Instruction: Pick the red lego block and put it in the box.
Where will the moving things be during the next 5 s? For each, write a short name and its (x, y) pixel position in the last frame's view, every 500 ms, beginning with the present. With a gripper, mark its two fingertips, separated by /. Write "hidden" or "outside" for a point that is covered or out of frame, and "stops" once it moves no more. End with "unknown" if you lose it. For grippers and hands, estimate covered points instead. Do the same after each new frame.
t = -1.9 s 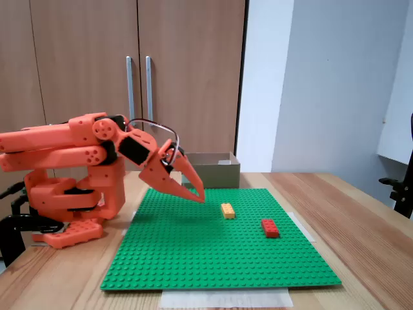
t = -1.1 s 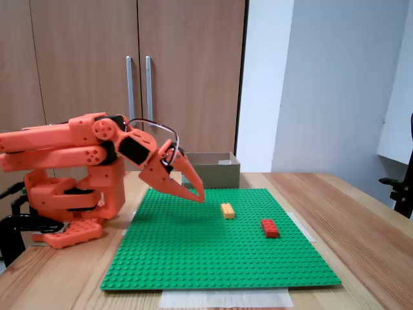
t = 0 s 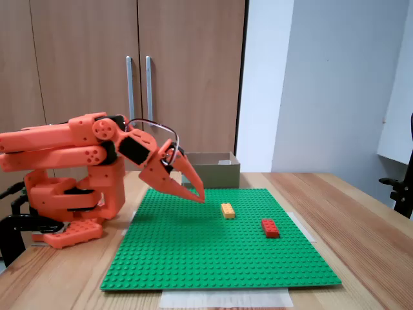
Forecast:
gripper: (200, 211)/(200, 211) (200, 211)/(200, 211) (200, 211)/(200, 211) (200, 211)/(200, 211) (200, 211)/(200, 211) (200, 211)/(200, 211) (200, 211)/(200, 211) (200, 212)/(200, 212) (199, 213)/(199, 213) (202, 206)/(202, 206) (198, 186)/(198, 186)

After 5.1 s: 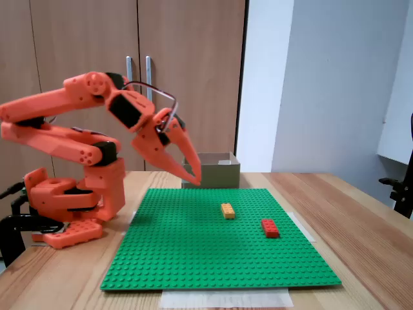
gripper: (201, 184)/(201, 184) (230, 192)/(238, 187) (240, 216)/(278, 200) (253, 220)/(298, 204) (249, 221)/(289, 207) (250, 223)/(287, 210) (255, 232)/(290, 224) (259, 228)/(290, 223) (258, 229)/(286, 227) (260, 233)/(286, 231) (257, 232)/(272, 232)

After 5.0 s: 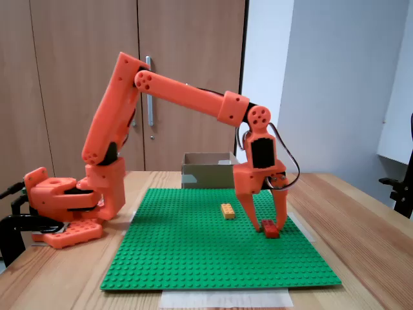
red lego block: (270, 229) (263, 226) (265, 203) (259, 146) (232, 121) (213, 134) (210, 152) hidden hidden hidden hidden
gripper: (257, 232)/(272, 232) (258, 232)/(267, 231) (261, 216)/(270, 215) (258, 149)/(265, 145) (226, 124)/(231, 120) (205, 137)/(209, 134) (205, 157)/(209, 153) (212, 172)/(215, 169) (215, 172)/(218, 169) (209, 174)/(212, 171) (204, 175)/(214, 169)

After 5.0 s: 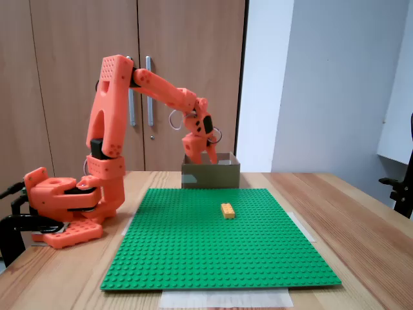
gripper: (204, 175)/(214, 169) (219, 146)/(228, 137) (240, 131)/(255, 112) (248, 160)/(266, 138) (232, 186)/(250, 164) (217, 200)/(232, 182) (210, 206)/(224, 189) (201, 211)/(209, 203) (200, 210)/(200, 210) stops

